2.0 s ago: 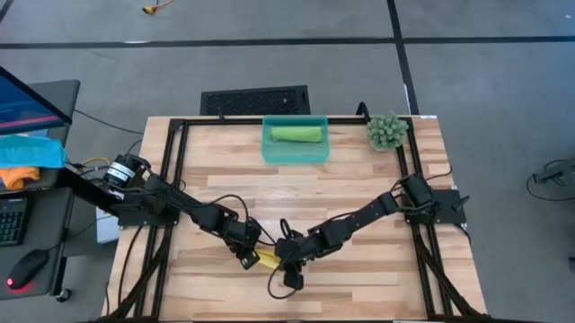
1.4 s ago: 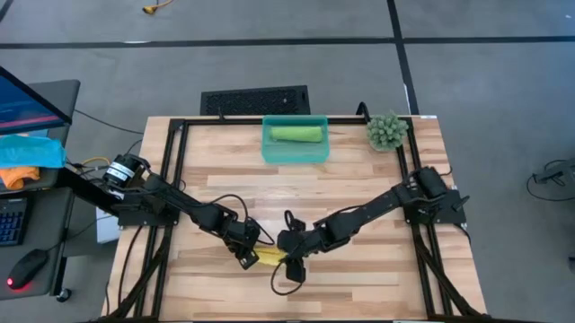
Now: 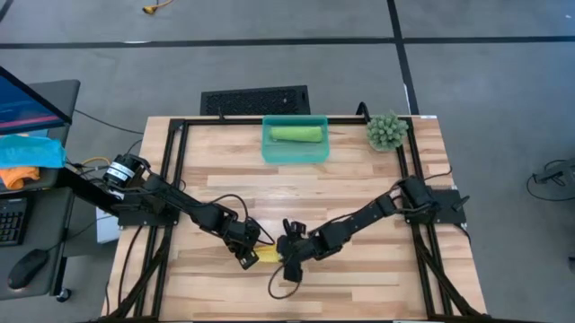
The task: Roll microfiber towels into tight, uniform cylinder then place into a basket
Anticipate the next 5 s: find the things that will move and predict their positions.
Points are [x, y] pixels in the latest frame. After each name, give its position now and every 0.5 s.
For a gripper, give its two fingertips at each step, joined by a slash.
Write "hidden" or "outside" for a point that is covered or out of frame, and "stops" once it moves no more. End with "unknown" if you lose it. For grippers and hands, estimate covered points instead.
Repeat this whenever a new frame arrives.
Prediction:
robot's left gripper: [246, 255]/[247, 256] [246, 255]/[247, 256] [246, 255]/[247, 256] [246, 255]/[247, 257] [246, 255]/[247, 256] [248, 251]/[250, 258] [247, 244]/[249, 253] [242, 233]/[243, 244] [250, 257]/[248, 268] [255, 257]/[254, 268] [249, 247]/[251, 256]

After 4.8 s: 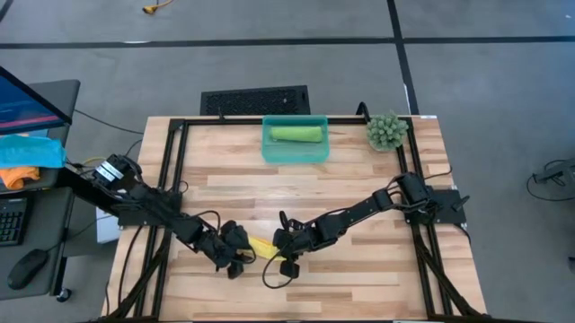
yellow microfiber towel: [264, 248] [264, 248] [269, 242] [272, 237] [272, 237] [271, 237] [271, 237] [271, 238] [271, 239] [271, 239] [271, 230]
robot's left gripper: [250, 249]/[252, 258] [249, 248]/[251, 257] [243, 241]/[244, 251] [245, 234]/[246, 245] [254, 223]/[256, 233] [254, 224]/[256, 236] [256, 223]/[258, 235] [257, 223]/[259, 234] [263, 236]/[265, 247] [261, 242]/[262, 244] [261, 231]/[261, 231]
robot's right gripper: [281, 255]/[281, 253] [281, 256]/[281, 254] [282, 252]/[283, 250] [287, 239]/[288, 237] [288, 240]/[288, 238] [288, 240]/[288, 238] [288, 241]/[288, 238] [288, 241]/[288, 239] [288, 241]/[289, 239] [288, 241]/[289, 239] [287, 232]/[288, 230]

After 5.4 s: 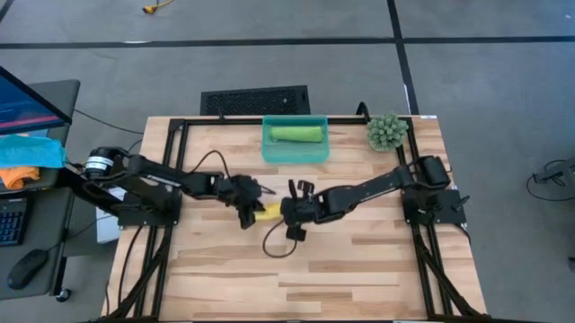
yellow microfiber towel: [272, 211] [277, 169] [286, 146] [293, 136] [296, 141] [297, 145] stops
robot's left gripper: [265, 209]/[265, 210] [273, 165]/[273, 166] [277, 137]/[277, 137] [285, 133]/[285, 133] [285, 140]/[285, 141] [286, 142]/[286, 142] [284, 140]/[286, 145] [284, 137]/[286, 143] [281, 139]/[282, 146] [262, 167]/[262, 171] [238, 186]/[238, 186]
robot's right gripper: [287, 211]/[287, 209] [293, 174]/[294, 172] [298, 148]/[298, 146] [307, 134]/[307, 133] [309, 142]/[310, 141] [311, 145]/[312, 143] [310, 147]/[313, 140] [309, 147]/[315, 137] [313, 152]/[317, 140] [322, 184]/[324, 171] [327, 203]/[326, 188]

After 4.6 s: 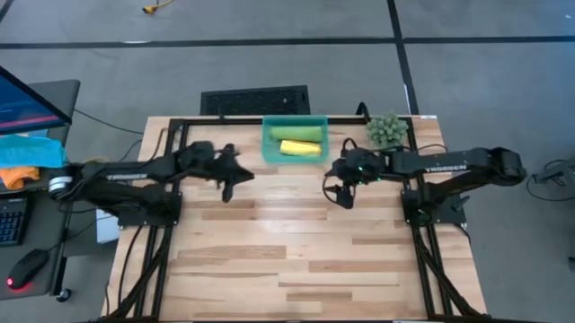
robot's left gripper: [256, 173]/[256, 175] [235, 188]/[235, 188] [228, 193]/[228, 193] [222, 193]/[222, 193] [224, 192]/[224, 192] stops
robot's right gripper: [323, 188]/[324, 174] [330, 204]/[328, 189] [354, 192]/[351, 175] [363, 196]/[361, 181] [360, 189]/[361, 175] [359, 178]/[363, 166] stops

